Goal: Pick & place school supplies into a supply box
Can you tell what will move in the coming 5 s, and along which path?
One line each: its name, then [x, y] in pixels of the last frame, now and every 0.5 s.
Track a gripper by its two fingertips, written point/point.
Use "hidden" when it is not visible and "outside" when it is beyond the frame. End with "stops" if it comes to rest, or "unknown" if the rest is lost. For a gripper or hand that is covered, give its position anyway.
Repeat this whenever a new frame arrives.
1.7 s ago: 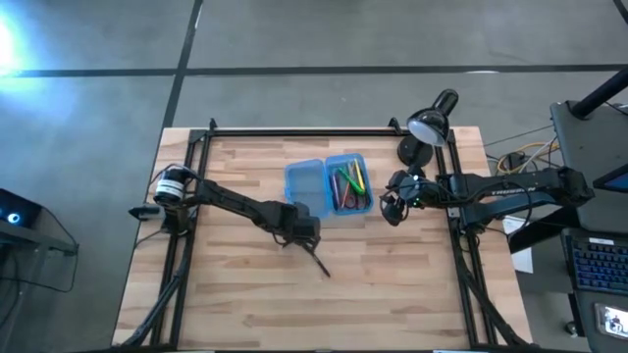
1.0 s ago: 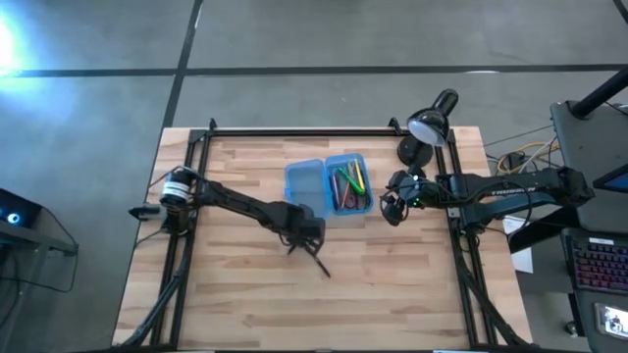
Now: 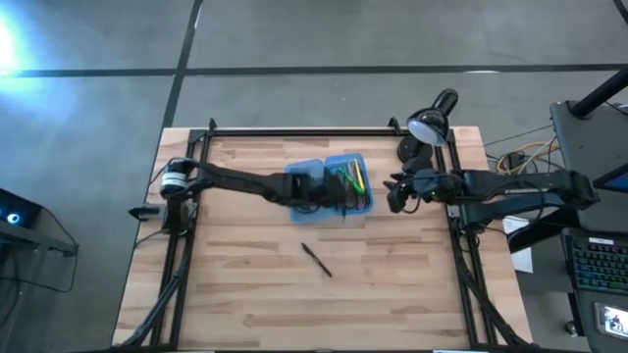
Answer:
dark pen: [343, 198] [341, 194] [339, 190] [338, 189] [335, 191] [332, 193] stops
robot's left gripper: [345, 196]/[345, 196] [342, 178]/[343, 177] [338, 184]/[338, 184] [336, 185]/[338, 185] [335, 193]/[337, 192] [331, 195]/[333, 194] [323, 251]/[323, 255] [320, 252]/[317, 262] [321, 254]/[316, 263] [319, 254]/[314, 262] [315, 257]/[313, 259]
robot's right gripper: [385, 183]/[391, 177] [386, 184]/[392, 179] [387, 185]/[393, 180] [388, 186]/[394, 181] [388, 187]/[394, 181] [388, 189]/[394, 183] [387, 191]/[393, 184] [390, 196]/[394, 188] stops

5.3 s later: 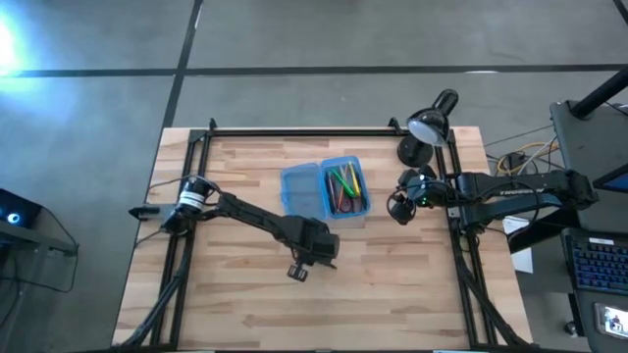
black pen: [317, 259] [328, 249] [332, 226] [337, 202] [339, 193] stops
robot's left gripper: [313, 256]/[313, 257] [325, 251]/[325, 251] [352, 208]/[353, 208] [343, 192]/[343, 192] [338, 190]/[340, 189] [338, 190]/[342, 188] [339, 179]/[344, 178] [325, 177]/[330, 177] [317, 196]/[322, 197] [314, 198]/[318, 200] [318, 220]/[321, 223]
robot's right gripper: [391, 196]/[396, 189] [397, 180]/[404, 175] [401, 177]/[408, 173] [404, 173]/[411, 169] [404, 173]/[411, 169] [404, 174]/[411, 169] [405, 178]/[411, 172] [421, 182]/[424, 174] [420, 181]/[422, 174] [409, 178]/[411, 173] [409, 199]/[406, 191]

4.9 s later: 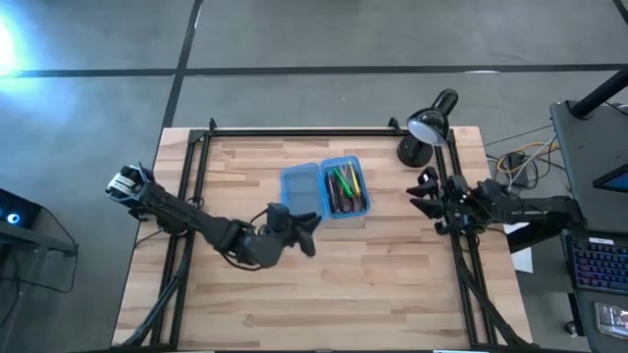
robot's left gripper: [315, 212]/[319, 214] [298, 225]/[299, 229] [285, 213]/[285, 217] [268, 203]/[268, 208] [257, 203]/[257, 208] [250, 203]/[250, 207] stops
robot's right gripper: [409, 198]/[406, 190] [396, 206]/[394, 199] [393, 209]/[392, 202] stops

